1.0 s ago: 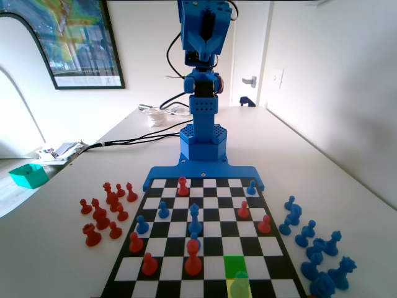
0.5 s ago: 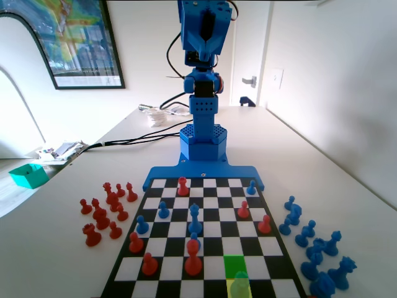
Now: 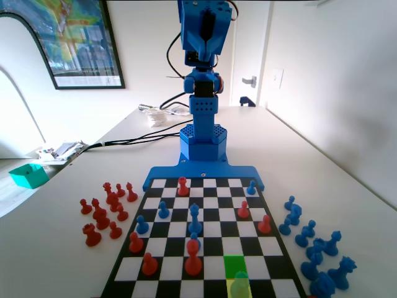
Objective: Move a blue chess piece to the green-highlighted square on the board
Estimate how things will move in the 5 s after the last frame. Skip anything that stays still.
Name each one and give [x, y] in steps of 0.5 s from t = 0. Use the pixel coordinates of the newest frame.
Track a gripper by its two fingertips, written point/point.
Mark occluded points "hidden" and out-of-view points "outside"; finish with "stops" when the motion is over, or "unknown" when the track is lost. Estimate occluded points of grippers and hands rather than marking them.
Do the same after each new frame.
gripper: [199, 75]/[204, 76] [199, 77]/[199, 77] [201, 84]/[201, 84] [202, 144]/[202, 144] [213, 214]/[214, 214] [224, 251]/[242, 249] [229, 285]/[250, 283] outside outside outside outside

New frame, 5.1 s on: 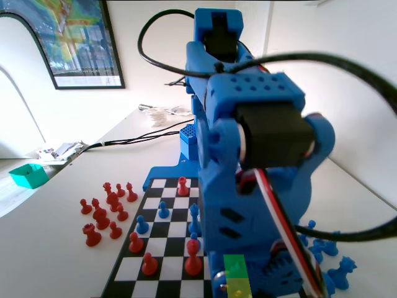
gripper: outside outside [228, 281]/[233, 280] [227, 282]/[234, 281] [230, 279]/[255, 275] [224, 263]/[251, 259] [225, 180]/[242, 179] [215, 81]/[225, 81] [203, 79]/[209, 80] [200, 89]/[201, 89] [198, 80]/[198, 80]

